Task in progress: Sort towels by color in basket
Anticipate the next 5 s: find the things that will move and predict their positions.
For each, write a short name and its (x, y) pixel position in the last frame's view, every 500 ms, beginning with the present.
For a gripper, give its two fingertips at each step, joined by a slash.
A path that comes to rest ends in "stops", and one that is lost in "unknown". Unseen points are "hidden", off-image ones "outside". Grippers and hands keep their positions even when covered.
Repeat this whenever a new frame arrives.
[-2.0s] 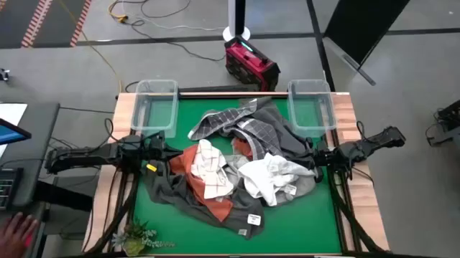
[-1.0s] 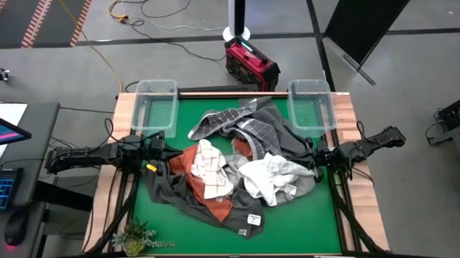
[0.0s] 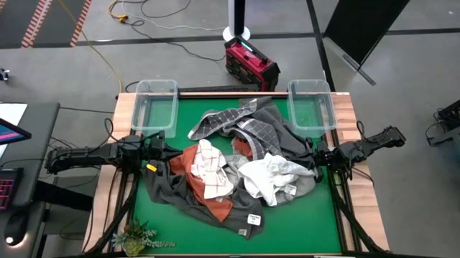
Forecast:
gray checkered towel: (239, 128) (239, 128) (239, 128) (239, 128) (239, 128) (239, 128) (239, 128) (240, 128) (246, 124) (267, 102) (307, 58)
robot's left gripper: (183, 154)/(183, 154) (183, 151)/(183, 152) (168, 135)/(168, 136) (164, 126)/(164, 126) (174, 127)/(174, 127) (175, 116)/(176, 116) (174, 107)/(177, 111) (176, 110)/(178, 115) (176, 104)/(180, 110) (194, 91)/(199, 97) (198, 80)/(201, 86)
robot's right gripper: (290, 160)/(290, 159) (290, 160)/(290, 159) (297, 145)/(297, 144) (310, 129)/(310, 128) (281, 124)/(281, 124) (256, 132)/(259, 126) (246, 141)/(250, 129) (247, 138)/(248, 137) (248, 117)/(248, 117) (274, 69)/(274, 69) (347, 10)/(348, 9)

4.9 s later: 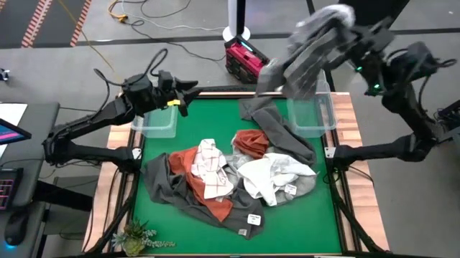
gray checkered towel: (308, 55) (303, 71) (300, 85) (304, 97) (308, 109) stops
robot's left gripper: (198, 82)/(202, 88) (197, 79)/(201, 85) (197, 79)/(201, 85) (207, 87)/(210, 91) (208, 88)/(210, 93) stops
robot's right gripper: (336, 14)/(336, 14) (318, 37)/(319, 36) (332, 36)/(333, 36) (312, 76)/(313, 76) (308, 106)/(308, 106) (308, 103)/(308, 103) (298, 119)/(301, 115) (301, 107)/(307, 99) (281, 96)/(286, 86) (287, 95)/(288, 92) (302, 91)/(302, 91)

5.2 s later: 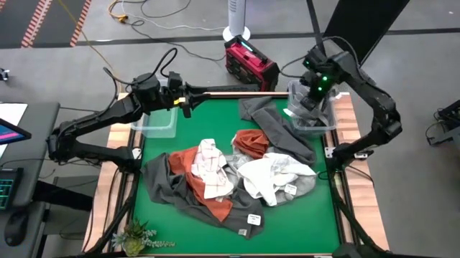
dark gray towel: (279, 131) (279, 131) (279, 131) (279, 131) (279, 131) (279, 131) (279, 131) (279, 131) (287, 123) (309, 103) (331, 82)
robot's right gripper: (312, 104)/(312, 104) (304, 114)/(304, 114) (307, 120)/(310, 115) (300, 114)/(303, 103) (302, 123)/(306, 113) (304, 106)/(310, 95) (273, 123)/(276, 112) (268, 124)/(272, 114) (268, 124)/(269, 124) (291, 66)/(291, 66) (374, 12)/(375, 12)

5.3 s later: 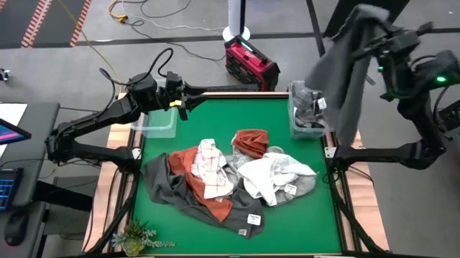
dark gray towel: (344, 70) (331, 71) (320, 73) (316, 86) (312, 99) (310, 105) stops
robot's left gripper: (207, 90)/(208, 96) (206, 85)/(207, 91) (206, 86)/(207, 92) (206, 86)/(207, 92) (207, 88)/(208, 94) (207, 92)/(208, 97) (207, 95)/(208, 100) (207, 95)/(208, 101) (207, 99)/(208, 104) (208, 106)/(209, 111) (208, 106)/(209, 112)
robot's right gripper: (367, 11)/(368, 11) (346, 6)/(347, 6) (328, 18)/(329, 17) (298, 94)/(298, 94) (314, 112)/(314, 111) (303, 117)/(304, 117) (298, 128)/(299, 128) (300, 125)/(307, 118) (297, 111)/(300, 101) (301, 119)/(304, 114) (299, 101)/(303, 93)

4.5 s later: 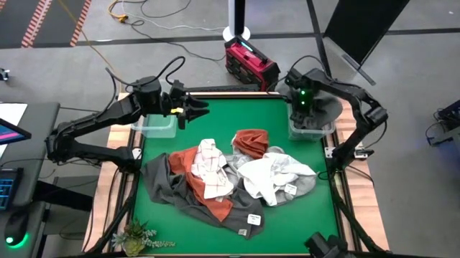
robot's right gripper: (301, 119)/(304, 114) (299, 101)/(303, 93) (283, 95)/(286, 81) (287, 88)/(287, 88) (306, 96)/(306, 96) (303, 110)/(303, 110) (304, 111)/(310, 106) (314, 102)/(318, 89) (317, 99)/(322, 87) (317, 101)/(325, 90) (327, 113)/(331, 101)

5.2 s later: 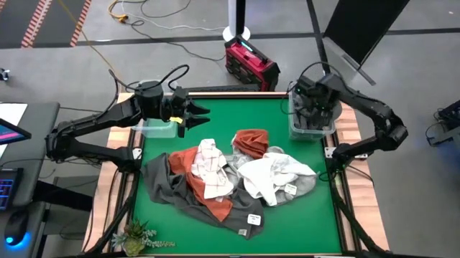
robot's right gripper: (331, 112)/(333, 102) (325, 108)/(325, 108) (310, 102)/(311, 99) (318, 110)/(319, 96) (321, 105)/(322, 104) (302, 110)/(302, 110) (304, 94)/(304, 94) (312, 105)/(312, 105) (302, 112)/(303, 112) (300, 121)/(305, 115) (295, 102)/(302, 93)

